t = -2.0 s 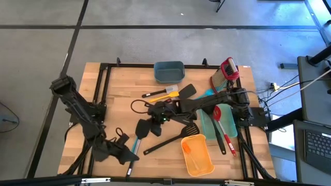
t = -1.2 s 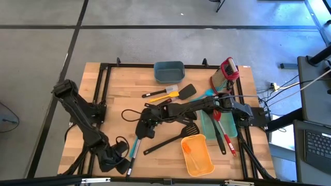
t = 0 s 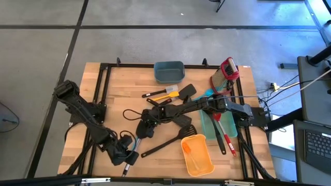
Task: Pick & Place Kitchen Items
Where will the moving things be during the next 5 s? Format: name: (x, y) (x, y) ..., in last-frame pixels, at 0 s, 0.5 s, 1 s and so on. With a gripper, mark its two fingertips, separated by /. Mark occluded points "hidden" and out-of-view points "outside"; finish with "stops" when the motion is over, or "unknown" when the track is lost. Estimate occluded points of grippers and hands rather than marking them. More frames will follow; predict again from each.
black spatula with steel handle: (137, 146) (137, 145) (137, 146) (144, 152) (149, 151) (153, 145) (154, 123) (155, 102) (157, 87) (159, 75) (158, 65)
robot's left gripper: (129, 159)/(133, 161) (135, 160)/(138, 159) (134, 163)/(135, 163) (131, 172)/(132, 172) (134, 173)/(134, 173) (142, 162)/(142, 162) (144, 138)/(144, 138) (144, 114)/(144, 114) (146, 97)/(146, 97) (146, 86)/(146, 86) (142, 65)/(142, 66)
robot's right gripper: (146, 126)/(146, 125) (146, 126)/(147, 125) (148, 129)/(148, 128) (145, 125)/(145, 124) (150, 111)/(150, 110) (164, 112)/(164, 111) (174, 123)/(175, 122) (173, 114)/(174, 112) (164, 99)/(165, 98) (163, 92)/(164, 92) (163, 90)/(164, 90)

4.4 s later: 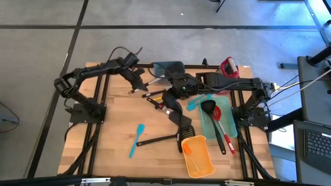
black spatula with steel handle: (159, 77) (158, 67) (157, 57) (157, 57) (159, 62) (159, 73) (159, 81) (159, 85) stops
robot's left gripper: (147, 90)/(148, 90) (143, 67)/(143, 69) (141, 62)/(141, 63) (142, 66)/(143, 67) (147, 78)/(147, 78) (145, 88)/(145, 88) (145, 89)/(145, 89) (145, 93)/(145, 93) stops
robot's right gripper: (163, 94)/(164, 93) (163, 91)/(164, 90) (154, 99)/(155, 99) (163, 77)/(163, 78) (165, 75)/(165, 75) (160, 86)/(160, 86) (160, 93)/(160, 93) (160, 88)/(159, 87) (166, 67)/(167, 65) (168, 69)/(169, 67) (164, 84)/(165, 78)

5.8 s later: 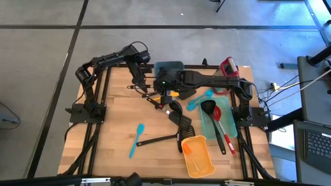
black spatula with steel handle: (161, 86) (162, 87) (162, 87) (163, 82) (163, 74) (162, 65) (161, 56) (158, 56) (157, 56) (161, 55) (161, 55)
robot's left gripper: (147, 93)/(147, 93) (148, 95)/(148, 95) (148, 94)/(148, 95) (153, 86)/(153, 87) (155, 67)/(155, 68) (151, 54)/(151, 55) (150, 50)/(151, 51) (149, 34)/(150, 36) (149, 34)/(149, 35) (149, 38)/(149, 40) (149, 39)/(149, 41)
robot's right gripper: (157, 89)/(157, 83) (157, 89)/(157, 83) (157, 87)/(157, 84) (159, 86)/(160, 84) (159, 83)/(160, 81) (157, 64)/(158, 62) (154, 57)/(154, 56) (152, 60)/(152, 58) (148, 56)/(148, 54) (153, 52)/(154, 51) (153, 53)/(154, 51)

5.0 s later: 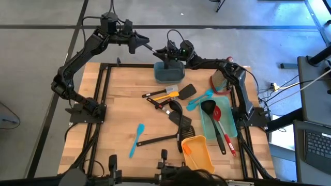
black spatula with steel handle: (161, 55) (160, 56) (159, 58) (161, 60) (162, 62) (160, 64) (159, 68) (159, 69) (160, 70) (160, 74) (160, 77)
robot's left gripper: (149, 39)/(149, 41) (146, 28)/(146, 30) (146, 30)/(146, 32) (146, 35)/(146, 37) (148, 37)/(148, 39) (141, 44)/(142, 43) (131, 55)/(133, 57) (139, 58)/(139, 60) (143, 59)/(143, 63) (137, 61)/(137, 68) (131, 57)/(134, 63)
robot's right gripper: (153, 53)/(154, 51) (153, 53)/(153, 51) (150, 58)/(150, 56) (153, 63)/(153, 62) (156, 57)/(157, 57) (154, 62)/(155, 61) (152, 66)/(153, 66) (152, 69)/(153, 68) (153, 70)/(154, 70) (153, 75)/(154, 74) (153, 75)/(154, 74)

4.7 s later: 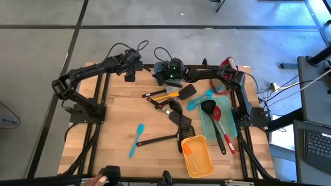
robot's left gripper: (133, 62)/(134, 68) (132, 60)/(137, 61) (130, 68)/(134, 67) (132, 67)/(135, 64) (128, 69)/(131, 67) (129, 68)/(133, 66) (136, 69)/(139, 67) (139, 72)/(141, 70) (139, 75)/(140, 74) (140, 71)/(140, 70) (141, 64)/(142, 64)
robot's right gripper: (153, 75)/(154, 74) (153, 76)/(154, 75) (152, 78)/(153, 77) (150, 78)/(151, 77) (150, 79)/(151, 77) (149, 79)/(150, 77) (149, 78)/(150, 77) (149, 78)/(150, 77) (149, 79)/(150, 78) (148, 77)/(150, 73) (150, 67)/(154, 62)

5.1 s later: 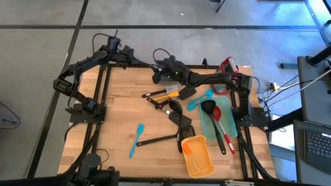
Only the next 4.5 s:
black spatula with steel handle: (158, 69) (160, 68) (162, 68) (164, 70) (165, 71) stops
robot's left gripper: (141, 64)/(142, 63) (142, 63)/(143, 62) (146, 64)/(147, 64) (150, 66)/(150, 65) (150, 67)/(151, 66) (149, 69)/(151, 67) (147, 71)/(150, 70) (145, 70)/(148, 68) (139, 71)/(142, 69) (142, 78)/(144, 79)
robot's right gripper: (150, 65)/(155, 60) (155, 55)/(160, 51) (155, 63)/(159, 59) (154, 65)/(158, 61) (154, 65)/(158, 61) (154, 65)/(158, 61) (154, 64)/(158, 61) (154, 64)/(158, 60) (154, 63)/(158, 60) (150, 75)/(151, 71)

